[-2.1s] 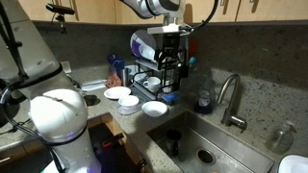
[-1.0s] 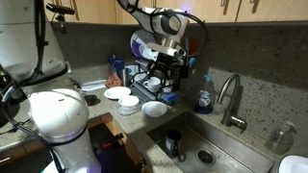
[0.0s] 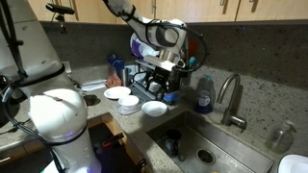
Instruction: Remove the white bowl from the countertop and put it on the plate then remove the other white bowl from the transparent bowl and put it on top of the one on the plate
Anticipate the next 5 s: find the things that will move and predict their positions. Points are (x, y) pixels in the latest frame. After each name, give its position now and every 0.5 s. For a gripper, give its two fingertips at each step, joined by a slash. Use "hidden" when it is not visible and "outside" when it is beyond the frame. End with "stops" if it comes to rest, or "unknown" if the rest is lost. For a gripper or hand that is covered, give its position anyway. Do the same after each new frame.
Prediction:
wide shallow white bowl: (154, 109) (154, 109) (154, 109) (154, 109) (154, 109) (154, 109) (154, 109) (154, 109) (154, 109) (151, 110) (148, 111)
gripper: (162, 98)/(147, 91) (161, 99)/(147, 91) (160, 101)/(147, 93) (160, 108)/(149, 99) (159, 115)/(149, 104) (156, 118)/(148, 107) (160, 119)/(153, 108) (159, 120)/(153, 112) (158, 119)/(156, 117) stops

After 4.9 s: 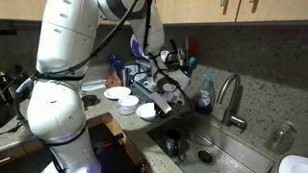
wide shallow white bowl: (149, 111) (147, 111) (143, 106) (140, 100) (136, 94) (128, 91) (121, 89) (119, 90) (115, 87) (110, 85) (107, 84)
gripper: (157, 118)/(156, 117) (156, 118)/(155, 117) (153, 115)/(152, 114) (150, 109)/(149, 108) (145, 101)/(144, 100) (136, 97)/(135, 96) (132, 96)/(131, 95) (131, 97)/(130, 96) (124, 94)/(123, 93) (121, 92)/(120, 91) (115, 90)/(114, 90)

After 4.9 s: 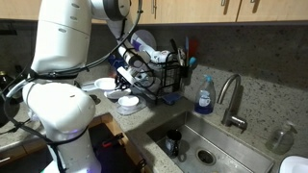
wide shallow white bowl: (106, 84) (108, 84) (111, 84) (116, 87) (118, 90) (118, 92) stops
gripper: (116, 91)/(115, 90) (114, 89)/(113, 88) (119, 88)/(118, 87) (123, 91)/(122, 90) (124, 94)/(123, 93) (124, 95)/(123, 95) (125, 96)/(123, 95) (126, 96)/(121, 91) (126, 94)/(120, 89) (128, 90)/(121, 85) (128, 92)/(121, 86)

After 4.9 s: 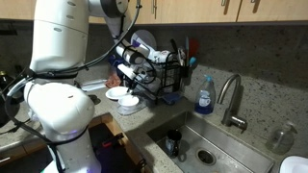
gripper: (128, 92)/(121, 86) (130, 95)/(123, 88) (135, 97)/(127, 90) (137, 100)/(130, 94) (137, 102)/(130, 97) (138, 101)/(130, 97) (139, 98)/(130, 95) (143, 99)/(134, 96) (140, 101)/(132, 98) (137, 105)/(132, 103) (134, 104)/(133, 104)

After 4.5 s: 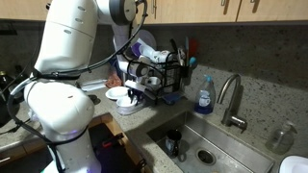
small white bowl: (127, 103) (125, 99) (123, 96) (121, 92) (113, 88) (104, 86) (109, 86) (114, 86) (118, 87) (118, 90) (119, 91)
gripper: (137, 105)/(132, 103) (134, 104)/(133, 104) (136, 102)/(135, 102) (131, 95)/(130, 94) (122, 92)/(121, 91) (113, 88)/(112, 88) (115, 84)/(114, 84) (121, 85)/(120, 84) (125, 89)/(124, 89) (125, 93)/(124, 93) (124, 93)/(123, 93)

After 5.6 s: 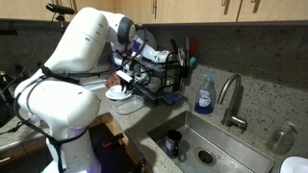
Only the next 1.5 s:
gripper: (126, 93)/(123, 91) (129, 91)/(122, 87) (128, 88)/(120, 84) (125, 89)/(116, 83)

